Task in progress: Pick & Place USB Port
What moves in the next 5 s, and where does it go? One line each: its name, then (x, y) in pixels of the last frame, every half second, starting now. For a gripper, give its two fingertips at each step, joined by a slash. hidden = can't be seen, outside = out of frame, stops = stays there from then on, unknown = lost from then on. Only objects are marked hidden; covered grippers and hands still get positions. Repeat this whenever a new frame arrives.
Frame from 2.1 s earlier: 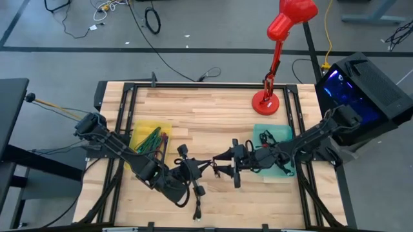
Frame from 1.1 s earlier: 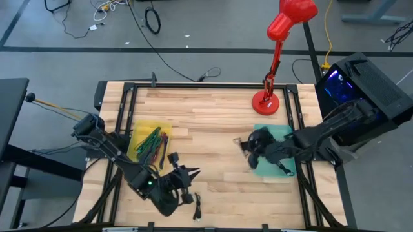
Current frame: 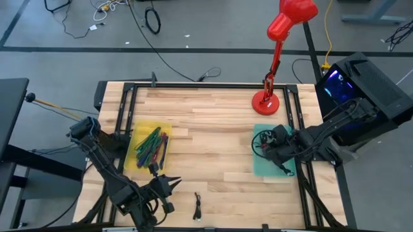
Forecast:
bundled black USB cable: (197, 207) (197, 207) (197, 207) (197, 207) (197, 207) (197, 207) (199, 204) (207, 188) (206, 168) (207, 159) (216, 156)
robot's left gripper: (181, 177)/(182, 179) (181, 175)/(182, 177) (182, 182)/(183, 184) (192, 189)/(192, 191) (193, 191)/(192, 194) (197, 191)/(194, 198) (198, 193)/(197, 194) (197, 183)/(197, 183) (191, 159)/(191, 159) (195, 154)/(195, 154) (206, 153)/(206, 153)
robot's right gripper: (269, 145)/(274, 142) (249, 149)/(253, 145) (223, 166)/(224, 159) (222, 165)/(223, 158) (222, 165)/(223, 158) (222, 165)/(223, 158) (222, 165)/(223, 158) (222, 165)/(223, 158) (222, 165)/(223, 158) (215, 162)/(215, 153) (217, 157)/(217, 148)

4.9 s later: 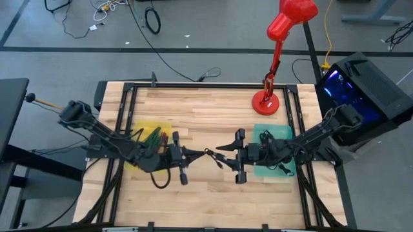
bundled black USB cable: (215, 157) (220, 153) (231, 139) (251, 137) (260, 142) (265, 148) (266, 149) hidden (267, 150) stops
robot's left gripper: (204, 153)/(204, 153) (212, 156)/(213, 157) (209, 157)/(209, 157) (197, 164)/(197, 165) (188, 169)/(188, 170) (182, 172)/(182, 172) (182, 171)/(182, 172) (177, 170)/(177, 171) (154, 159)/(154, 160) (153, 146)/(153, 147) (150, 121)/(150, 121)
robot's right gripper: (216, 158)/(216, 149) (215, 148)/(215, 147) (226, 141)/(227, 140) (252, 133)/(252, 133) (269, 141)/(270, 141) (280, 149)/(282, 148) (274, 149)/(280, 145) (257, 152)/(261, 148) (239, 159)/(240, 154) (260, 147)/(261, 144) (272, 144)/(272, 144)

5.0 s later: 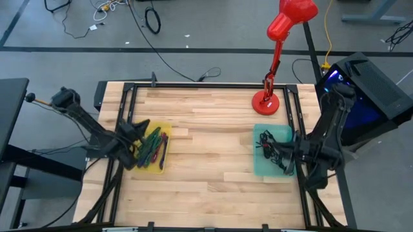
robot's left gripper: (150, 121)/(150, 121) (140, 106)/(140, 106) (140, 106)/(141, 107) (144, 124)/(145, 124) (145, 128)/(146, 128) (145, 122)/(146, 122) (143, 115)/(144, 115) (149, 121)/(149, 121) (149, 122)/(149, 122) (150, 123)/(150, 123) (153, 125)/(153, 126)
robot's right gripper: (272, 144)/(272, 144) (274, 132)/(274, 132) (272, 135)/(272, 134) (273, 165)/(273, 165) (276, 185)/(276, 185) (275, 185)/(275, 184) (265, 155)/(264, 155) (261, 122)/(261, 122) (265, 111)/(265, 111) stops

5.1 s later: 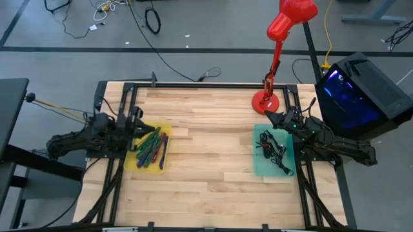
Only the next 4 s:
robot's left gripper: (155, 129)/(155, 130) (159, 136)/(159, 137) (160, 125)/(160, 126) (160, 126)/(159, 127) (160, 133)/(160, 134) (159, 137)/(159, 139) stops

